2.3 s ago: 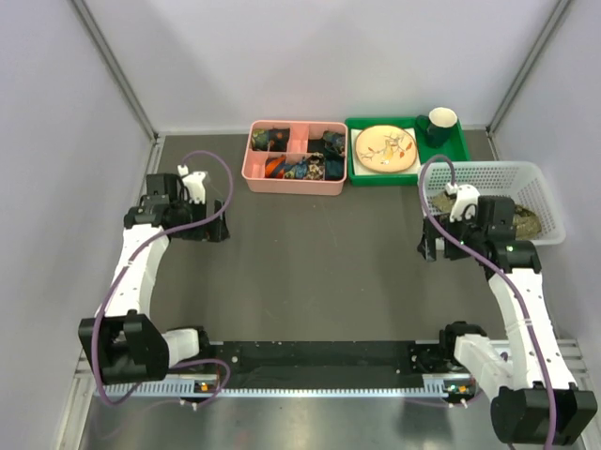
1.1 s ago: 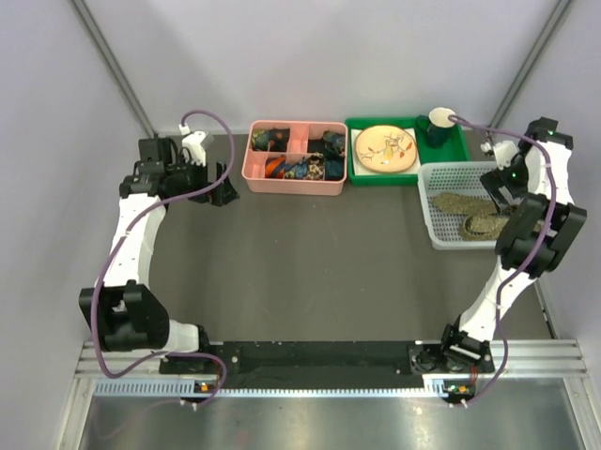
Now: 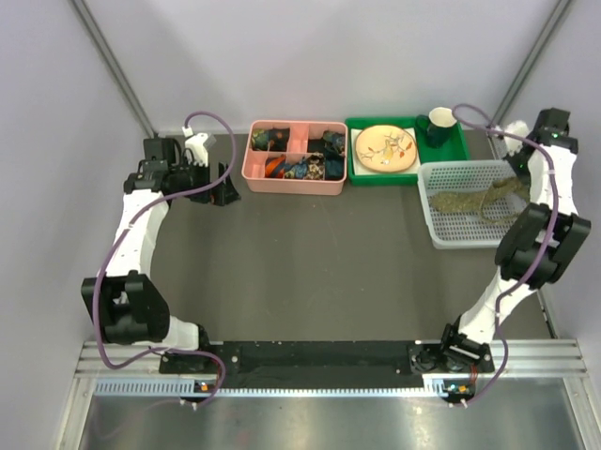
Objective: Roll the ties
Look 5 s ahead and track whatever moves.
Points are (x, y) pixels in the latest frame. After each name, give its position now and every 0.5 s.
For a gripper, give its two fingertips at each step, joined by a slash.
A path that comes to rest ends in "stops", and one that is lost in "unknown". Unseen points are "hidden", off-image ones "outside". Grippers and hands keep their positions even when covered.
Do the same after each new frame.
olive patterned tie: (484, 201) (508, 152) (424, 197) (352, 244) (343, 268) (343, 268) (344, 269) (345, 271) (345, 271) (345, 268) (348, 259)
robot's left gripper: (215, 192)/(240, 197) (213, 189)/(238, 194) (207, 184)/(234, 189) (216, 205)/(239, 218) (273, 254)/(275, 283) (339, 272)/(330, 296) (346, 262)/(346, 262) (372, 239)/(372, 242) (359, 253)/(357, 277) (358, 292)/(356, 306) (379, 252)/(379, 252)
robot's right gripper: (531, 187)/(531, 187) (538, 124)/(538, 124) (430, 111)/(430, 111) (353, 240)/(362, 235) (385, 258)/(397, 252) (394, 259)/(406, 255) (397, 257)/(410, 255) (405, 248)/(418, 248) (406, 251)/(419, 250) (414, 242)/(427, 241) (417, 226)/(430, 225)

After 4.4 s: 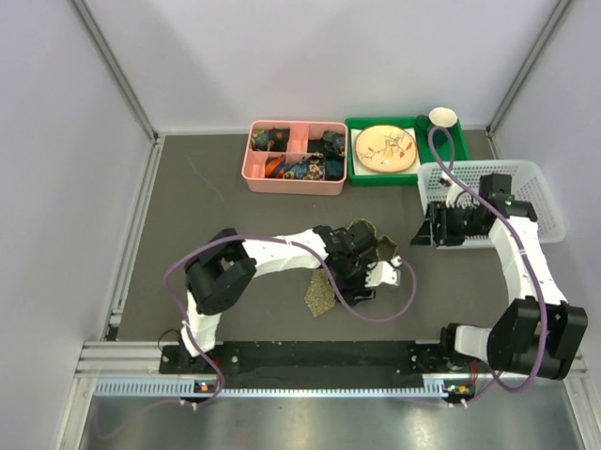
olive patterned tie: (345, 269) (347, 260) (349, 252) (349, 244) (349, 243) (348, 244) (355, 246) (364, 245) (370, 237) (386, 223) (416, 222)
robot's left gripper: (357, 289)/(354, 306) (376, 267)/(376, 267) (382, 190)/(382, 190) (378, 174)/(378, 174) (375, 177)/(375, 177) (372, 181)/(372, 181) (370, 203)/(371, 212) (328, 235)/(336, 259) (341, 231)/(354, 246) (338, 254)/(338, 254) (421, 283)/(422, 290)
robot's right gripper: (412, 243)/(425, 243) (417, 231)/(430, 230) (410, 198)/(424, 192) (381, 211)/(396, 203) (370, 211)/(380, 206) (369, 214)/(369, 214) (406, 187)/(406, 187) (424, 182)/(424, 182) (434, 169)/(434, 169) (457, 148)/(457, 148) (464, 87)/(464, 87)

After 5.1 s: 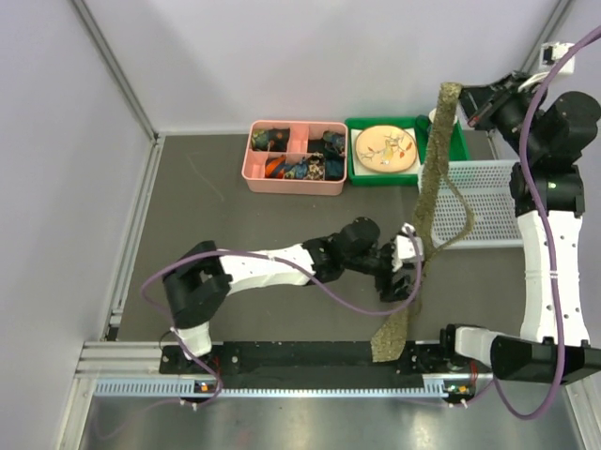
olive patterned tie: (424, 225) (378, 257) (336, 286) (336, 286) (339, 285) (347, 287) (353, 290) (353, 290) (354, 289) (357, 285) (364, 284)
robot's left gripper: (414, 268)/(416, 296) (233, 188)/(263, 214) (191, 201)/(225, 211) (225, 236)/(242, 254) (229, 265)/(241, 285) (230, 276)/(237, 290) (238, 281)/(240, 307) (237, 267)/(239, 293) (236, 267)/(238, 289) (235, 263)/(238, 282) (235, 263)/(239, 282)
robot's right gripper: (454, 87)/(454, 87) (295, 188)/(295, 188) (281, 231)/(294, 220) (406, 297)/(417, 279) (419, 292)/(420, 289) (434, 266)/(434, 266) (440, 291)/(440, 291) (435, 301)/(435, 285) (446, 314)/(449, 293) (458, 269)/(458, 269) (459, 306)/(459, 287)

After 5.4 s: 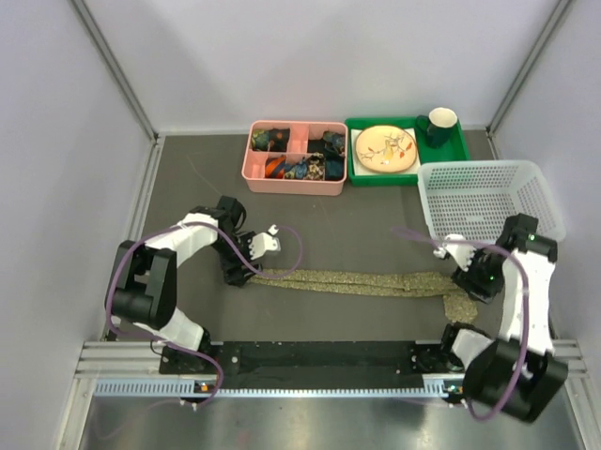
olive patterned tie: (370, 284) (370, 284) (373, 284) (380, 283) (392, 280) stops
robot's left gripper: (240, 266)/(243, 286) (241, 263)/(244, 284) (242, 264)/(245, 284) (242, 263)/(245, 282) (243, 262)/(246, 284) (260, 267)/(259, 293) (278, 271)/(276, 291) (262, 279)/(260, 293) (277, 258)/(275, 289) (273, 244)/(278, 275) (246, 223)/(267, 247)
robot's right gripper: (472, 297)/(478, 283) (460, 298)/(463, 282) (455, 293)/(456, 286) (480, 264)/(480, 264) (477, 305)/(478, 290) (480, 288)/(493, 259) (438, 243)/(459, 218) (418, 268)/(427, 252) (394, 266)/(399, 255) (346, 257)/(346, 257) (338, 265)/(340, 260)

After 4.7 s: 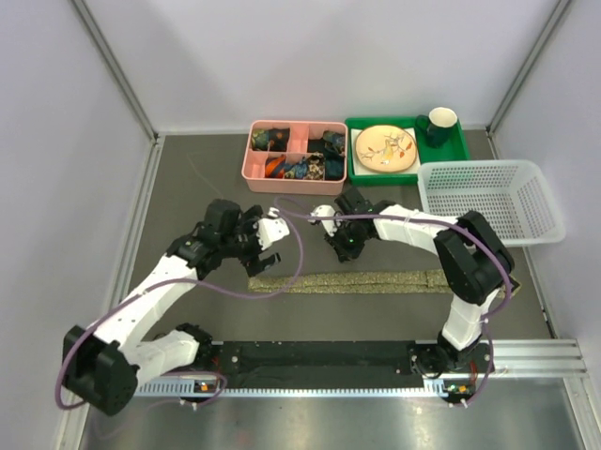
robot's left gripper: (262, 232)/(273, 262) (238, 216)/(263, 235) (225, 213)/(254, 224) (217, 222)/(242, 234) (227, 226)/(246, 246) (252, 240)/(260, 264) (258, 256)/(261, 281) (259, 254)/(262, 280) (260, 255)/(262, 281) (270, 266)/(268, 293) (268, 266)/(267, 294)
robot's right gripper: (341, 260)/(341, 260) (338, 268)/(341, 260) (341, 277)/(345, 264) (358, 288)/(362, 271) (468, 286)/(482, 273) (524, 295)/(529, 293) (522, 293)/(526, 293) (520, 287)/(529, 289) (520, 280)/(522, 281) (517, 285)/(520, 286) (511, 292)/(518, 294)

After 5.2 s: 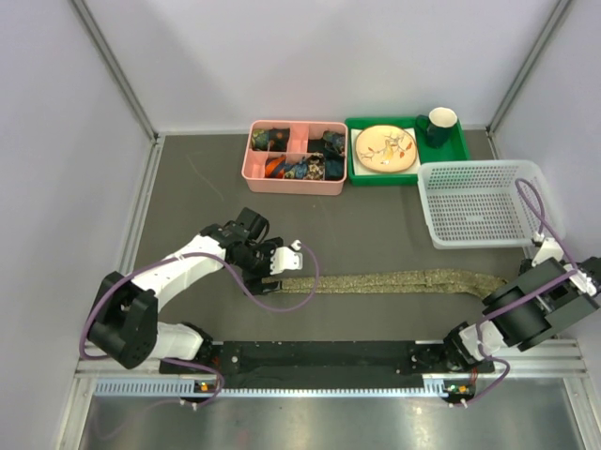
olive patterned tie: (396, 283) (396, 283) (398, 284) (403, 286) (415, 287) (436, 286) stops
robot's left gripper: (268, 266)/(267, 294) (275, 271)/(272, 297) (269, 284)/(268, 287) (254, 287)/(253, 291) (262, 263)/(262, 293) (263, 256)/(269, 286) (282, 240)/(289, 272) (276, 262)/(278, 294) (282, 281)/(281, 309) (290, 290)/(290, 310) (296, 289)/(296, 299)
robot's right gripper: (513, 291)/(518, 292) (513, 290)/(513, 290) (515, 290)/(515, 290) (520, 292)/(520, 292) (545, 284)/(545, 284) (562, 265)/(586, 267) (475, 204)/(508, 193) (348, 266)/(356, 258) (335, 288)/(335, 288) (331, 295)/(331, 295) (328, 294)/(328, 294)

